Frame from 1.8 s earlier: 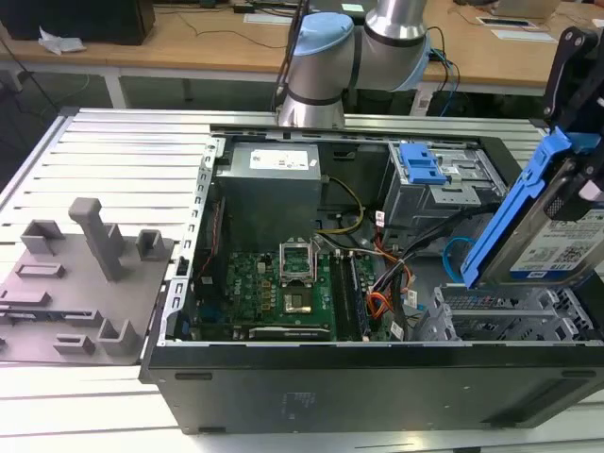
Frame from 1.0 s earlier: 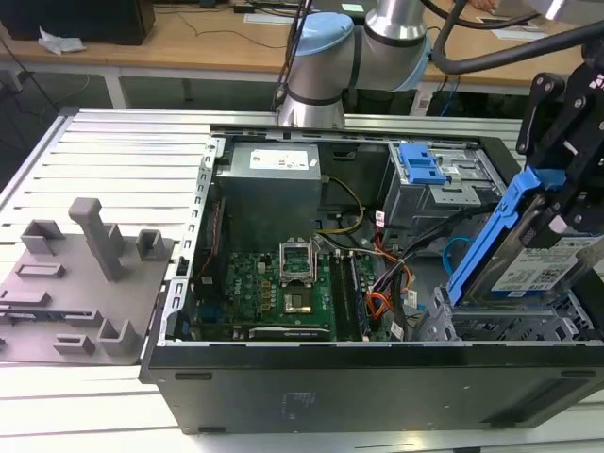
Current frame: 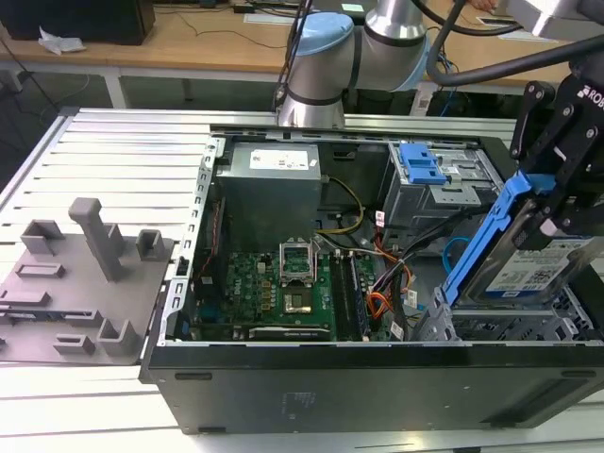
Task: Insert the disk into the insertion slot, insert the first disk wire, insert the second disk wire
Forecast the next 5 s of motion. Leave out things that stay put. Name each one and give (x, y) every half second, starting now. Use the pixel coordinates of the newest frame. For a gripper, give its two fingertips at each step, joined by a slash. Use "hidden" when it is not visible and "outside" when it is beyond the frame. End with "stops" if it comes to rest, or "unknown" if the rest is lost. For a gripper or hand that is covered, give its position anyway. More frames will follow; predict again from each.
hard disk in blue caddy: (528, 245) (523, 253) (518, 260) (514, 265) (502, 284) (489, 306) (483, 315) stops
gripper: (509, 222)/(523, 246) (502, 231)/(516, 256) (497, 239)/(510, 263) (494, 244)/(506, 268) (492, 247)/(504, 271) (491, 246)/(504, 272) (490, 244)/(506, 275) (493, 252)/(501, 269) (496, 260)/(497, 260) stops

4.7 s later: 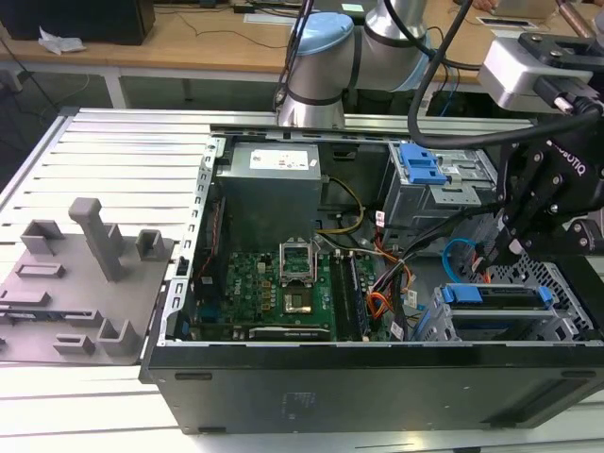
gripper: (496, 260)/(496, 261) (495, 262)/(495, 263) (491, 267)/(491, 268) (486, 275)/(486, 276) (484, 280)/(484, 281) (491, 283)/(491, 284) (491, 284)/(492, 285) (491, 284)/(492, 285) (509, 284)/(509, 284) (516, 283)/(516, 283) (524, 273)/(525, 274)

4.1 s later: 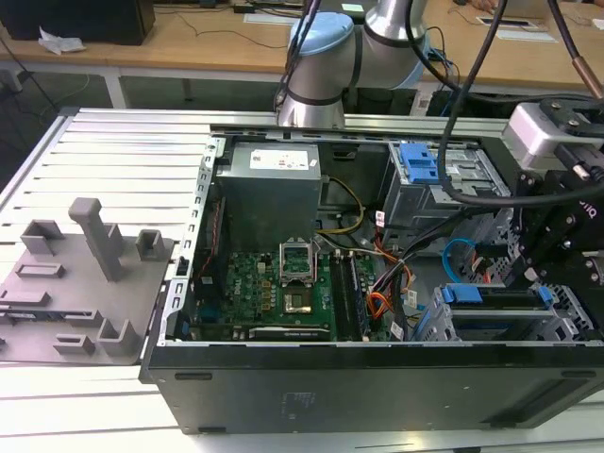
gripper: (513, 284)/(513, 284) (518, 280)/(518, 281) (524, 271)/(526, 274) (520, 259)/(533, 281) (506, 236)/(518, 257) (499, 233)/(510, 252) (493, 237)/(503, 256) (490, 241)/(500, 260) (491, 245)/(497, 258) (493, 249)/(495, 254) (496, 249)/(499, 254)

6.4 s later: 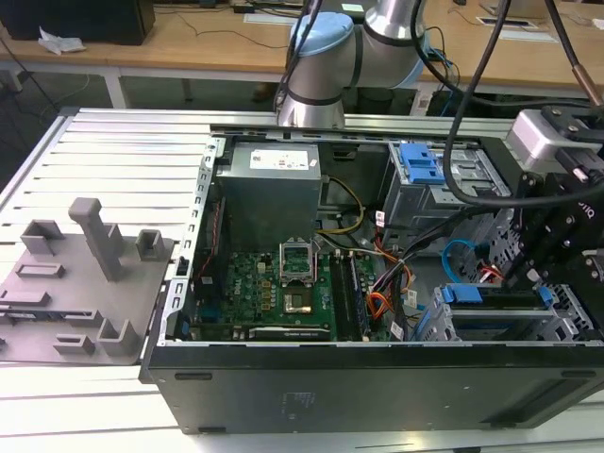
gripper: (512, 279)/(515, 285) (518, 281)/(521, 287) (517, 282)/(520, 288) (518, 283)/(521, 289) (518, 284)/(521, 290) (517, 287)/(520, 293) (515, 283)/(521, 296) (526, 270)/(533, 283) (531, 264)/(538, 277) (532, 264)/(538, 276) (535, 269)/(535, 270)

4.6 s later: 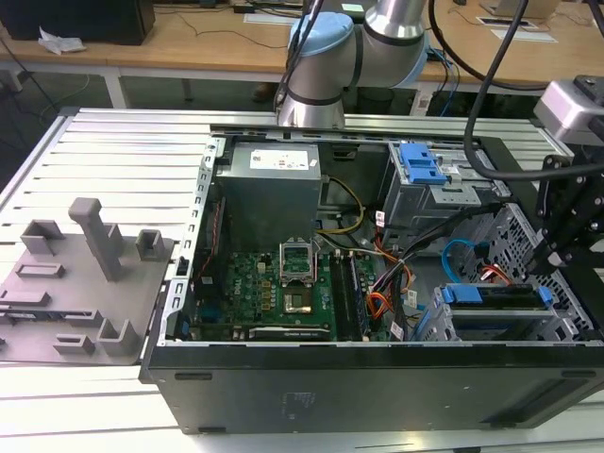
gripper: (532, 265)/(538, 276) (535, 269)/(536, 270) (533, 270)/(533, 271) (521, 272)/(521, 272) (518, 272)/(518, 272) (518, 272)/(518, 272) (518, 272)/(518, 272) (514, 265)/(520, 277) (511, 259)/(516, 271) (509, 256)/(514, 267) (508, 254)/(513, 265)

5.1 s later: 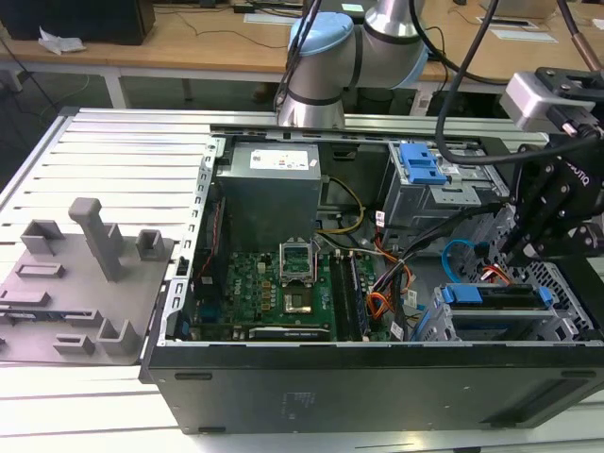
gripper: (507, 253)/(513, 264) (504, 249)/(510, 260) (499, 244)/(504, 255) (485, 242)/(490, 252) (479, 245)/(485, 256) (476, 250)/(481, 260) (472, 250)/(477, 260) (473, 253)/(476, 257) (473, 253)/(475, 257) (474, 254)/(476, 258) (481, 270)/(484, 275)

